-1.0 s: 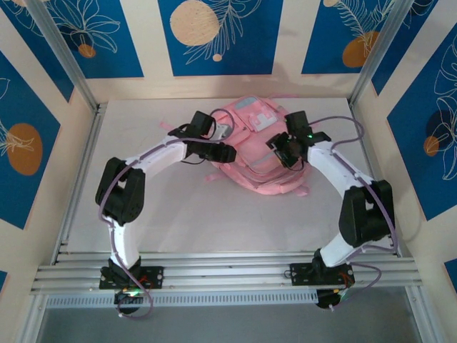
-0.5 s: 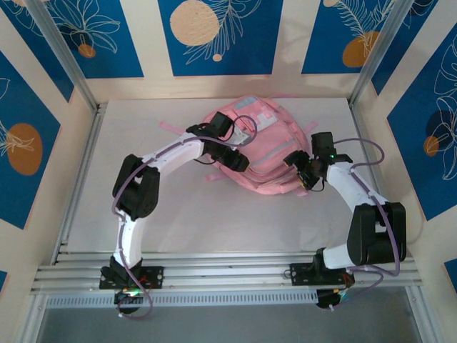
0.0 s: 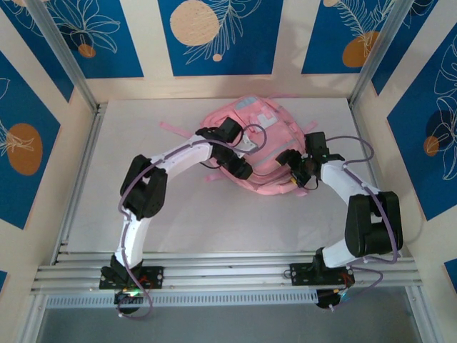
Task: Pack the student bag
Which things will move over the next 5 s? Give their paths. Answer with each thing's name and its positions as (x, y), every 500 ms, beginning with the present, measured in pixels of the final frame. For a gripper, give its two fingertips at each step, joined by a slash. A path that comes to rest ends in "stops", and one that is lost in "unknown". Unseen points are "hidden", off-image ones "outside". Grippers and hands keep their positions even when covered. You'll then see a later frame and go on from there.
pink backpack: (256, 144) (255, 144) (255, 144) (254, 144) (252, 144) (247, 146) stops
robot's left gripper: (243, 171)/(250, 177) (239, 160)/(249, 169) (248, 168)/(248, 169) (244, 170)/(248, 174) (245, 176)/(245, 177) (250, 183)/(252, 185) (233, 164)/(245, 167) (221, 156)/(233, 152) (228, 166)/(240, 162) (230, 166)/(238, 164) (233, 166)/(237, 165)
robot's right gripper: (278, 163)/(291, 177) (276, 163)/(289, 177) (273, 163)/(286, 176) (272, 164)/(284, 177) (268, 165)/(280, 177) (263, 165)/(275, 176) (262, 166)/(275, 176) (245, 175)/(256, 175) (245, 181)/(255, 179) (249, 184)/(256, 183) (250, 185)/(251, 185)

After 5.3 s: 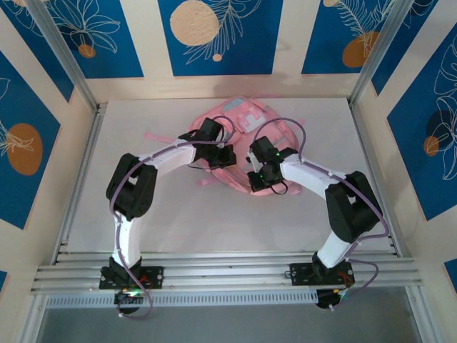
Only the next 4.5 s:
robot's left gripper: (235, 163)/(235, 163) (232, 160)/(232, 160) (211, 139)/(223, 136) (200, 165)/(214, 158) (211, 164)/(211, 164) (212, 163)/(212, 163) (213, 158)/(214, 157) (168, 148)/(193, 146) (143, 171)/(167, 176) (136, 165)/(160, 168)
robot's right gripper: (257, 185)/(257, 185) (281, 168)/(282, 168) (247, 180)/(247, 179) (230, 179)/(230, 179) (234, 187)/(234, 186) (270, 180)/(271, 179) (274, 157)/(278, 156) (283, 173)/(307, 172) (284, 160)/(307, 157) (289, 160)/(312, 159)

